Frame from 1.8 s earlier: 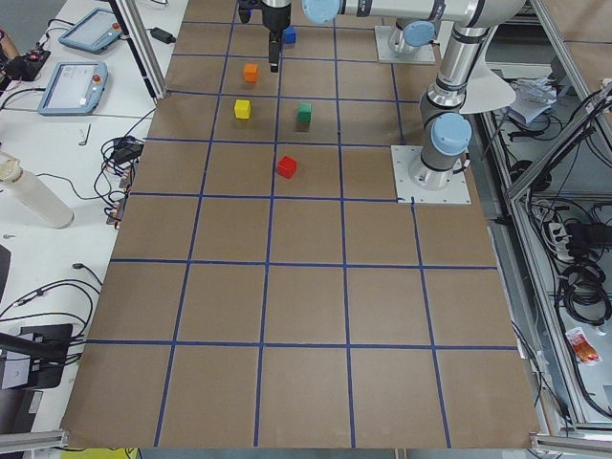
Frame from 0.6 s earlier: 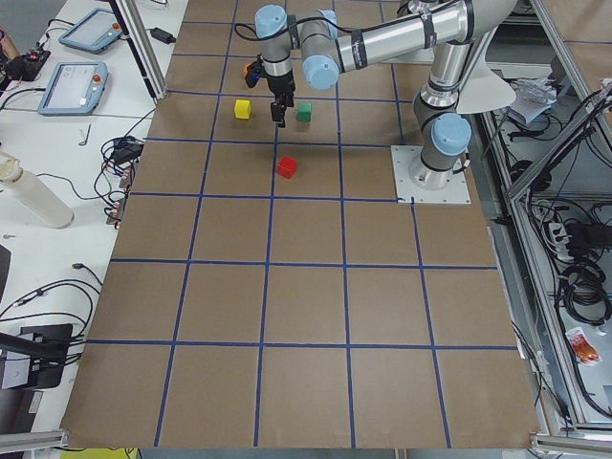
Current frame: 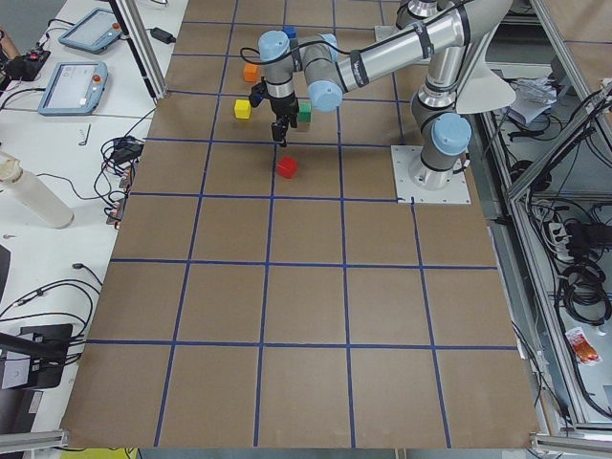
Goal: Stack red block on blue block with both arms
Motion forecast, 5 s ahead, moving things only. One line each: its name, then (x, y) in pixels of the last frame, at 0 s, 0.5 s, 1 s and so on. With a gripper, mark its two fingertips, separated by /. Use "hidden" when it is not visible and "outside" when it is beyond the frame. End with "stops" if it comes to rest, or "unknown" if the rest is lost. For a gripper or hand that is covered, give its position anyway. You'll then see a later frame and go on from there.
red block: (287, 167) (287, 167) (287, 167) (285, 158) (278, 122) (273, 97) (276, 94) stops
robot's left gripper: (284, 154)/(294, 136) (283, 165)/(293, 148) (287, 171)/(297, 154) (284, 167)/(290, 158) (279, 137)/(283, 127) (278, 95)/(279, 85) (285, 87)/(285, 77) (283, 93)/(283, 84) (276, 93)/(276, 77) (264, 90)/(267, 73) (269, 77)/(272, 58)

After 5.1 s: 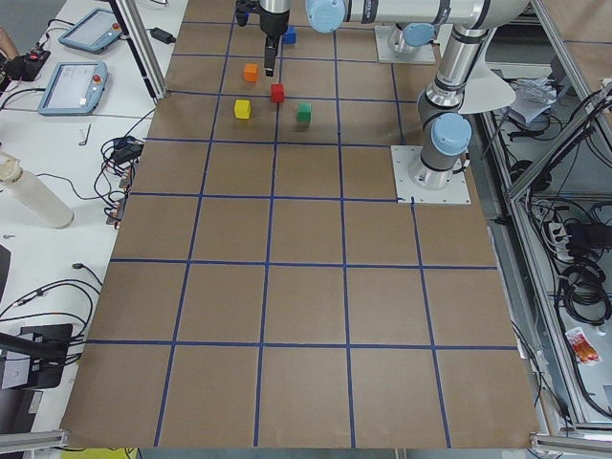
red block: (277, 93) (277, 93) (277, 93) (277, 93) (277, 93) (277, 93) (277, 93) (277, 94) (276, 80) (272, 54) (270, 29)
robot's right gripper: outside (286, 14)/(289, 3) (282, 40)/(284, 27) (282, 64)/(284, 50) (281, 80)/(283, 66) (279, 92)/(281, 79) (280, 97)/(281, 83) (279, 101)/(280, 88) (278, 97)/(279, 90) (270, 70)/(272, 62) (273, 35)/(274, 28)

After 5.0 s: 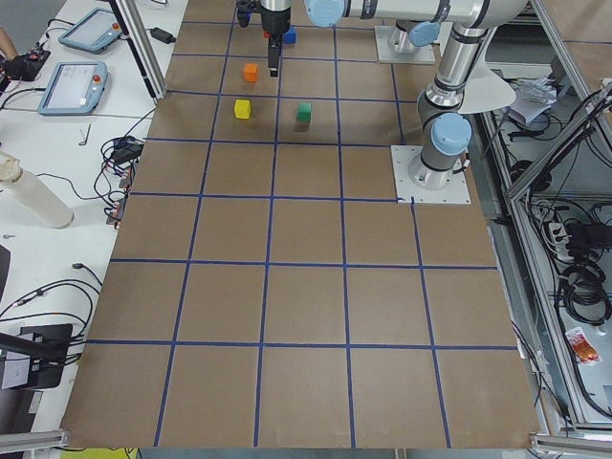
red block: (270, 30) (276, 23) (282, 16) (287, 12) (287, 16) (287, 19) (288, 21) stops
robot's right gripper: (272, 37)/(274, 30) (283, 22)/(283, 15) (288, 18)/(287, 11) (291, 18)/(290, 11) (290, 23)/(289, 16) (290, 25)/(288, 18) (292, 29)/(289, 22) stops

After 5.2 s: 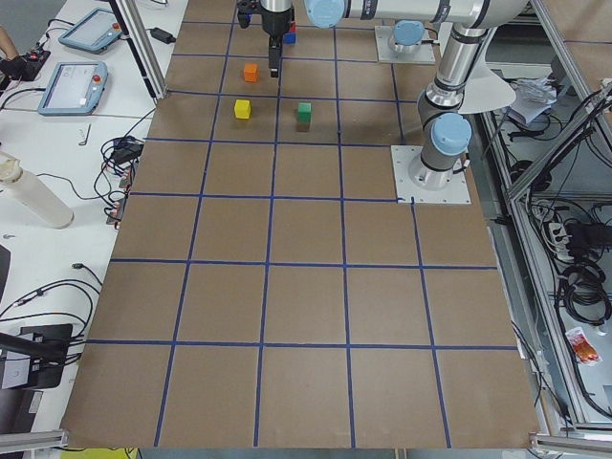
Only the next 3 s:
robot's right gripper: (293, 29)/(289, 19) (290, 16)/(287, 4) outside outside outside stops

